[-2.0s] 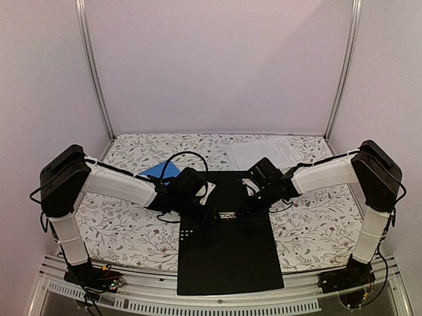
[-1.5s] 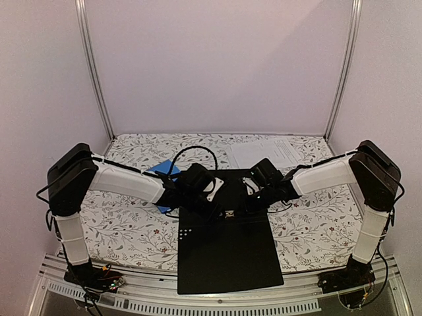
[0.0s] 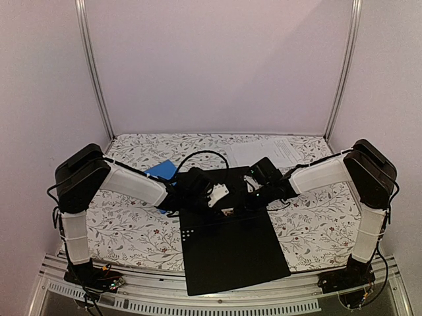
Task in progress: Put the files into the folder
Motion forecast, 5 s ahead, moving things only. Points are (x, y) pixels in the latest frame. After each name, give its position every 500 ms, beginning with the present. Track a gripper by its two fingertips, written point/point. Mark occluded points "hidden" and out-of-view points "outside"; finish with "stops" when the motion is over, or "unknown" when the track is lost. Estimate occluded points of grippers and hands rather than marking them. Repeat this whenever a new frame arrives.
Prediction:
black folder: (229, 230) (230, 228) (230, 227) (231, 227) (231, 226) (232, 225) (233, 226) (235, 226) (236, 225) (236, 223) (236, 221)
robot's left gripper: (221, 212)/(223, 217) (222, 212)/(224, 216) (225, 213)/(226, 216) (226, 214)/(228, 218) (222, 213)/(226, 221) (215, 205)/(220, 216) (220, 207)/(224, 217) (223, 208)/(226, 215) (226, 208)/(227, 213) (226, 207)/(228, 212) (226, 205)/(228, 209)
robot's right gripper: (236, 211)/(236, 211) (236, 209)/(236, 209) (234, 206)/(234, 206) (238, 206)/(238, 206) (239, 206)/(239, 206) (240, 206)/(240, 206) (242, 206)/(242, 206) (241, 207)/(241, 207) (241, 205)/(241, 205) (241, 202)/(241, 202) (239, 200)/(239, 200)

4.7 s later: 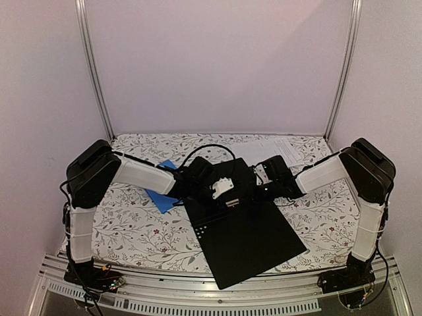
black folder: (236, 221) (236, 221) (237, 222) (236, 223) (230, 218) (224, 220) (222, 222) (223, 227) stops
robot's left gripper: (226, 206)/(228, 210) (227, 205)/(228, 209) (226, 204)/(228, 210) (222, 201)/(229, 215) (203, 187)/(218, 207) (192, 192)/(207, 212) (189, 180)/(202, 187) (165, 184)/(182, 186) (164, 189)/(182, 191) stops
robot's right gripper: (239, 201)/(239, 201) (239, 198)/(239, 198) (239, 197)/(239, 197) (241, 200)/(241, 200) (228, 202)/(229, 201) (220, 210)/(220, 210) (221, 211)/(221, 211) (211, 216)/(214, 215) (195, 232)/(206, 225) (208, 208)/(229, 195) (200, 228)/(215, 216)

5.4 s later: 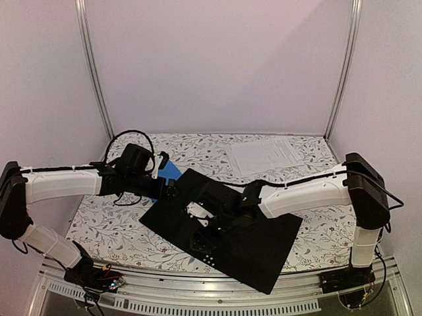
white printed paper sheets: (262, 155) (262, 155) (262, 155) (262, 155) (261, 155) (255, 157) (252, 158) (254, 158) (253, 159) (250, 161) (250, 162)
robot's left gripper: (162, 189)/(182, 192) (163, 189)/(184, 193) (176, 175)/(196, 176) (185, 179)/(204, 180) (190, 180)/(209, 180) (212, 167)/(231, 163) (216, 164)/(234, 157) (219, 162)/(235, 155) (220, 163)/(235, 155) (217, 164)/(231, 157) (216, 164)/(230, 158)
robot's right gripper: (192, 248)/(205, 231) (211, 221)/(230, 208) (264, 157)/(286, 159) (287, 150)/(305, 159) (283, 152)/(298, 160) (273, 158)/(288, 164) (276, 157)/(294, 163) (275, 152)/(291, 160) (273, 152)/(285, 161) (272, 158)/(280, 166) (279, 162)/(286, 170)

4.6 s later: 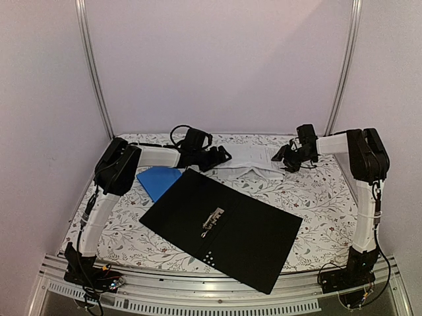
robot's right gripper: (272, 160)/(280, 167) (281, 164)/(287, 171) (280, 166)/(287, 173) (276, 167)/(281, 174) (273, 161)/(277, 168) (280, 163)/(286, 170) (283, 159)/(292, 167) (281, 166)/(289, 173) (279, 169)/(285, 176) (277, 171)/(281, 176) (277, 170)/(277, 170)

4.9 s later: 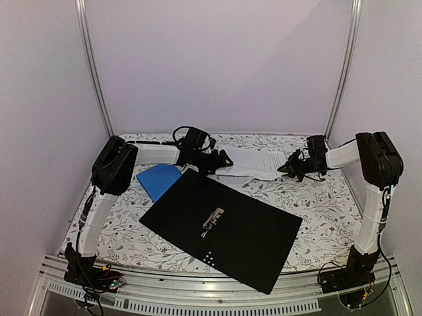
white printed paper sheets: (251, 167) (248, 160) (246, 152) (242, 159) (236, 184) (234, 198) (235, 197) (223, 197) (200, 198) (178, 199) (157, 190)
robot's left gripper: (219, 171)/(233, 165) (200, 169)/(218, 165) (182, 140)/(201, 143) (166, 127)/(184, 133) (180, 149)/(192, 163) (199, 164)/(203, 183) (216, 170)/(216, 176) (215, 168)/(215, 168) (182, 148)/(182, 148) (146, 187)/(146, 187) (124, 182)/(124, 182)
robot's right gripper: (277, 170)/(278, 170) (277, 160)/(277, 160) (268, 134)/(268, 134) (260, 142)/(260, 142) (251, 170)/(251, 170) (252, 178)/(252, 178) (253, 177)/(253, 177) (253, 172)/(259, 161) (255, 152)/(274, 138) (230, 175)/(251, 167) (223, 179)/(244, 172)

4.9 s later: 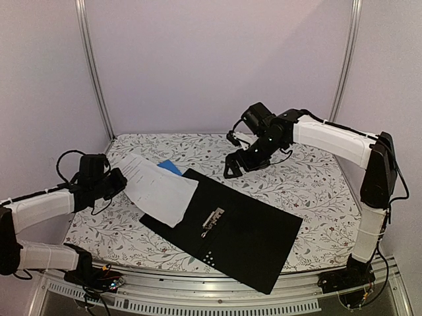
white printed paper sheets: (156, 189) (162, 199) (168, 207) stops
robot's left gripper: (125, 179)/(125, 179) (136, 200)/(138, 199) (117, 216)/(135, 203) (109, 196)/(131, 185) (115, 201)/(136, 192) (122, 204)/(142, 195) (125, 204)/(145, 194) (129, 200)/(148, 192) (125, 201)/(145, 193) (129, 204)/(147, 196) (128, 210)/(144, 201)
robot's right gripper: (224, 177)/(245, 171) (214, 187)/(234, 180) (206, 197)/(223, 193) (197, 198)/(211, 197) (194, 195)/(207, 194) (191, 190)/(204, 190) (191, 187)/(203, 186) (194, 185)/(208, 184) (197, 190)/(211, 189) (192, 191)/(207, 191) (185, 189)/(198, 188)

